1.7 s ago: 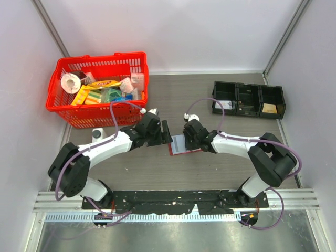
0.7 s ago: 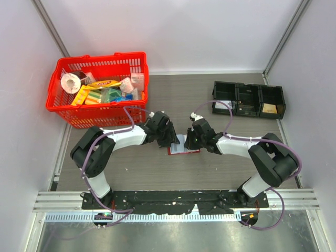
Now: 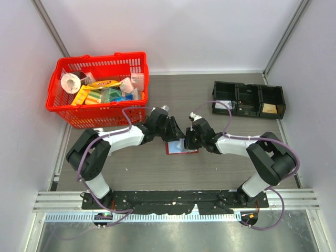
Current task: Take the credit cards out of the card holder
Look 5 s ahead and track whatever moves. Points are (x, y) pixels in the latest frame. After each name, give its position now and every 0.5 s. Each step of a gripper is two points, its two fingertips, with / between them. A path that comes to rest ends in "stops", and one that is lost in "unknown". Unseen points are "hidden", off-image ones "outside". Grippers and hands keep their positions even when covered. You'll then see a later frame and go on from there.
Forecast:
robot's left gripper: (179, 138)/(185, 136) (179, 138)/(182, 137) (174, 142)/(175, 142) (167, 146)/(168, 146) (167, 146)/(167, 146) (159, 143)/(166, 142) (161, 140)/(170, 138) (165, 144)/(173, 142) (168, 144)/(175, 141) (174, 139)/(178, 138) (176, 139)/(178, 138)

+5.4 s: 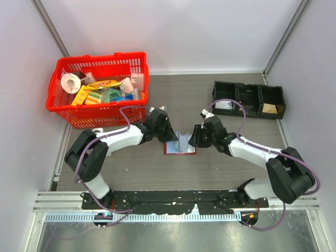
robot's left gripper: (177, 139)/(177, 139) (177, 139)/(177, 138) (180, 140)/(181, 140) (181, 141)/(183, 141) (182, 141)/(183, 141) (181, 141)/(184, 141) (181, 142)/(185, 141) (180, 143)/(185, 142) (175, 145)/(176, 144) (179, 136)/(188, 134) (183, 138)/(190, 136)
robot's right gripper: (189, 143)/(194, 143) (186, 138)/(190, 138) (186, 146)/(188, 146) stops

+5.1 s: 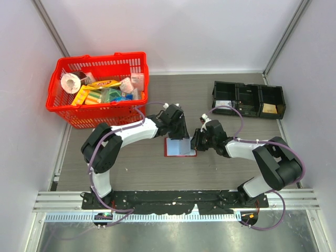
robot's left gripper: (183, 138)/(189, 137) (181, 139)/(184, 139) (163, 140)/(169, 140) (171, 136)/(184, 136) (182, 133)/(193, 132) (183, 136)/(191, 136) (183, 138)/(189, 138) (180, 141)/(185, 141) (175, 142)/(180, 143) stops
robot's right gripper: (187, 146)/(189, 147) (187, 147)/(189, 147) (187, 147)/(189, 147) (187, 147)/(189, 147) (187, 147)/(189, 147) (187, 147)/(189, 147) (187, 147)/(189, 147) (187, 147)/(189, 147) (188, 147)/(189, 147) (193, 137)/(195, 137) (189, 141)/(192, 142)

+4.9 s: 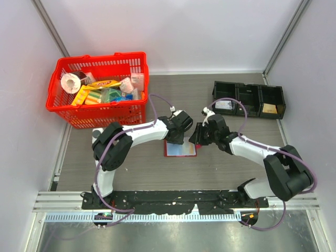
robot's left gripper: (175, 142)/(180, 143) (175, 142)/(180, 143) (167, 140)/(177, 140) (157, 133)/(171, 132) (159, 133)/(173, 132) (173, 139)/(184, 139) (174, 143)/(182, 143) stops
robot's right gripper: (190, 140)/(193, 140) (187, 142)/(189, 142) (184, 141)/(184, 141) (167, 139)/(167, 139) (176, 134)/(182, 134) (186, 137)/(193, 137) (186, 140)/(192, 140) (186, 140)/(192, 140) (185, 141)/(189, 141) (187, 142)/(191, 142) (187, 143)/(192, 143)

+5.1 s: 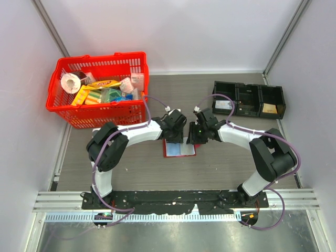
robot's left gripper: (177, 143)/(183, 143) (177, 143)/(183, 143) (177, 143)/(183, 143) (177, 143)/(182, 143) (175, 143)/(182, 143) (157, 139)/(166, 137) (148, 142)/(158, 139) (163, 137)/(170, 135) (168, 147)/(175, 147) (167, 149)/(174, 149) (167, 150)/(174, 150)
robot's right gripper: (187, 143)/(192, 143) (186, 143)/(191, 143) (188, 144)/(193, 144) (187, 145)/(190, 145) (183, 143)/(186, 143) (174, 142)/(175, 142) (159, 151)/(165, 150) (179, 142)/(189, 141) (184, 151)/(193, 151) (184, 152)/(192, 152) (185, 152)/(189, 152)

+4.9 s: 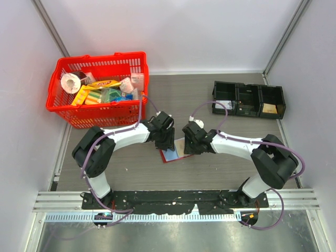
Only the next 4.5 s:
robot's left gripper: (167, 150)/(174, 150) (168, 150)/(175, 150) (163, 148)/(170, 147) (146, 144)/(154, 141) (153, 150)/(163, 148) (154, 152)/(163, 151) (156, 152)/(161, 152) (158, 152)/(161, 152) (160, 152)/(165, 151) (150, 154)/(157, 152)
robot's right gripper: (185, 152)/(190, 152) (182, 152)/(184, 152) (172, 150)/(174, 150) (163, 152)/(166, 151) (180, 145)/(187, 144) (178, 146)/(184, 146) (177, 148)/(182, 148) (175, 147)/(179, 147) (166, 151)/(169, 151) (170, 149)/(174, 149)

